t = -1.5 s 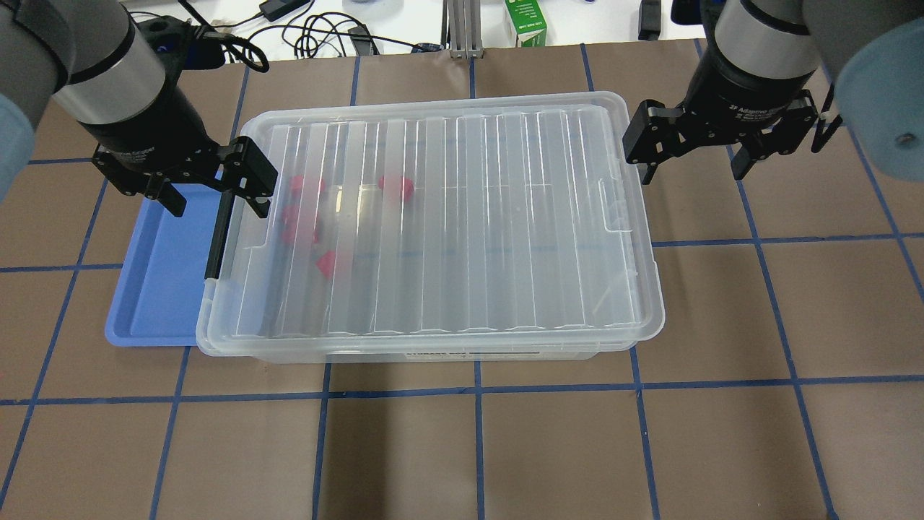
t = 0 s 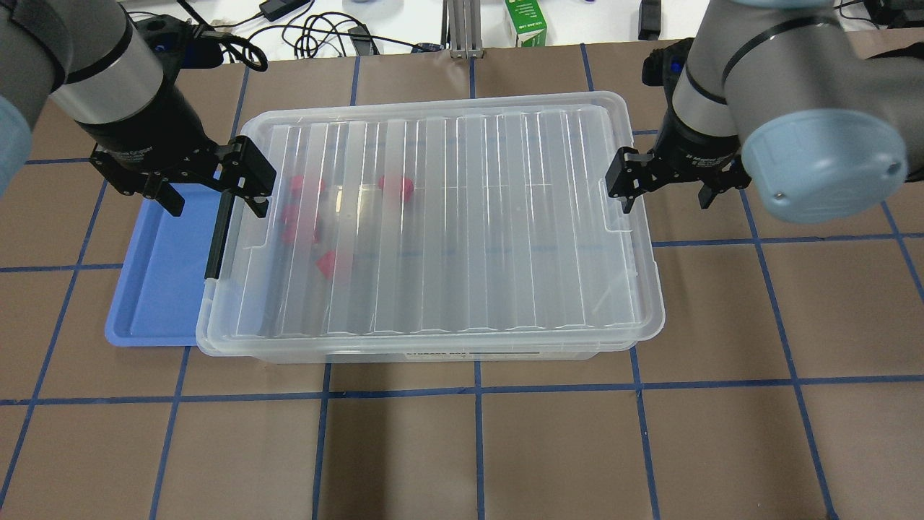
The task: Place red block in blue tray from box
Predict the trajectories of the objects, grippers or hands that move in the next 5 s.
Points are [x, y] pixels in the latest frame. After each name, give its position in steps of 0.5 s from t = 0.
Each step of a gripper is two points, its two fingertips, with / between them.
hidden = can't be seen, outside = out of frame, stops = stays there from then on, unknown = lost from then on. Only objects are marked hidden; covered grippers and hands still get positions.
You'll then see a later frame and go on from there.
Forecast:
clear plastic box lid: [432, 221] [432, 221] [432, 221] [458, 220] [509, 217] [545, 217] [576, 217] [596, 217] [603, 218] stops
robot's left gripper: [186, 208]/[262, 209] [186, 208]/[262, 209] [186, 208]/[262, 209] [185, 208]/[261, 209] [185, 208]/[262, 208] [188, 208]/[264, 209] [209, 185]/[276, 195] [239, 196]/[292, 218] [263, 208]/[305, 236] [278, 214]/[314, 244] [294, 232]/[326, 263]
robot's right gripper: [629, 205]/[700, 201] [618, 214]/[682, 210] [623, 206]/[686, 203] [650, 204]/[711, 198] [701, 202]/[763, 194] [738, 203]/[800, 194] [771, 205]/[834, 194] [791, 208]/[853, 195] [799, 208]/[862, 195] [805, 207]/[868, 194] [825, 193]/[894, 180]

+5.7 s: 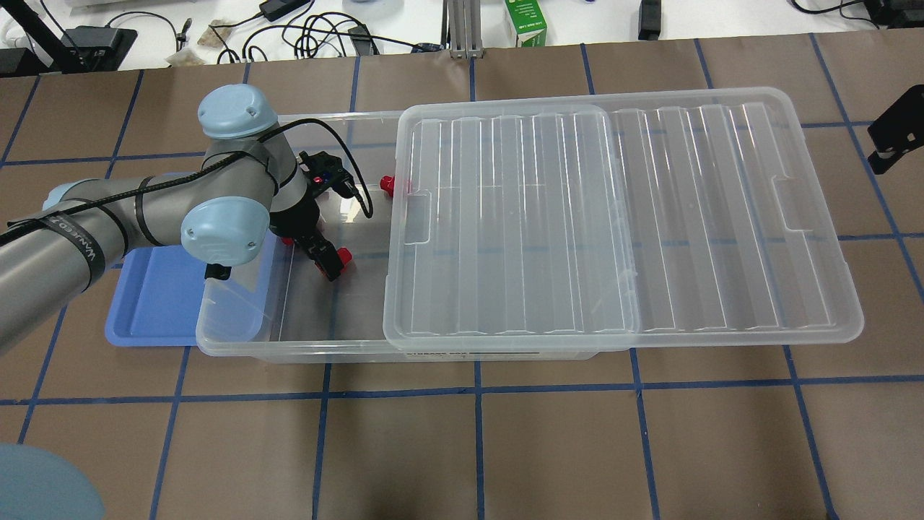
red block: [333, 263] [333, 263] [333, 263] [333, 261] [329, 246] [318, 219] [302, 189] [252, 163] [172, 174] [162, 196] [183, 220]
robot's left gripper: [305, 245]/[335, 275] [312, 249]/[340, 279] [315, 249]/[342, 279] [319, 252]/[342, 278] [325, 252]/[335, 264] [321, 222]/[332, 234] [305, 190]/[318, 202] [254, 160]/[273, 167] [160, 171]/[181, 173] [149, 199]/[169, 198] [180, 224]/[199, 222]
robot's right gripper: [875, 165]/outside [735, 144]/[819, 143] [672, 154]/[755, 155] [675, 154]/[758, 155] [677, 156]/[760, 156] [680, 156]/[765, 155] [686, 155]/[771, 153] [686, 158]/[771, 156] [707, 160]/[792, 154] [802, 161]/[887, 153] [910, 193]/outside

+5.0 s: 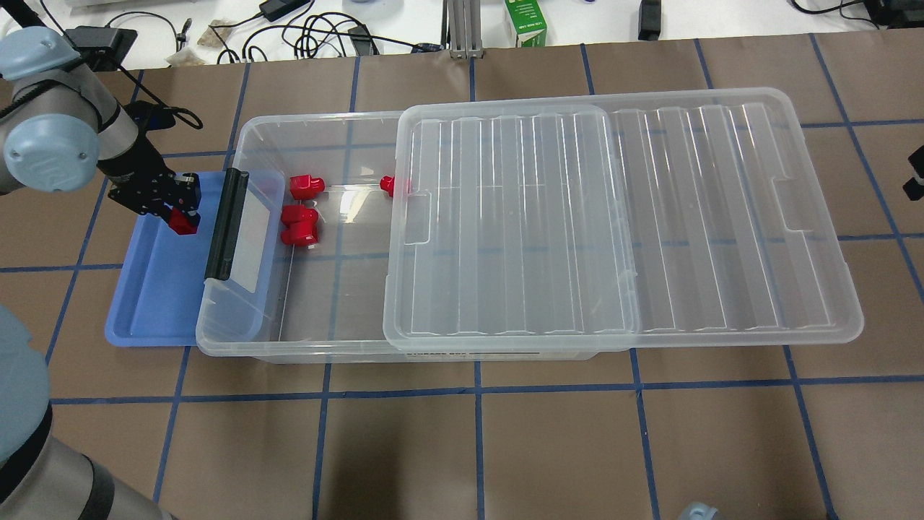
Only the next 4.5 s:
clear plastic box lid: [609, 217] [609, 217] [606, 217] [557, 218] [508, 219] [467, 220] [447, 221] [435, 221] stops
red block: [182, 220] [194, 234] [198, 243] stops
robot's left gripper: [179, 224]/[198, 222] [193, 240]/[211, 238] [196, 248]/[213, 246] [192, 249]/[212, 247] [166, 236]/[213, 232] [128, 204]/[182, 199] [142, 169]/[207, 166] [204, 174]/[274, 175] [208, 200]/[280, 203] [202, 205]/[275, 209]
robot's right gripper: [911, 191]/outside [871, 227]/outside [836, 228]/[899, 226] [791, 217]/[855, 215] [738, 205]/[800, 205] [673, 199]/[735, 199] [650, 198]/[712, 198] [663, 163]/[730, 162] [693, 156]/[774, 155] [682, 130]/[767, 131]

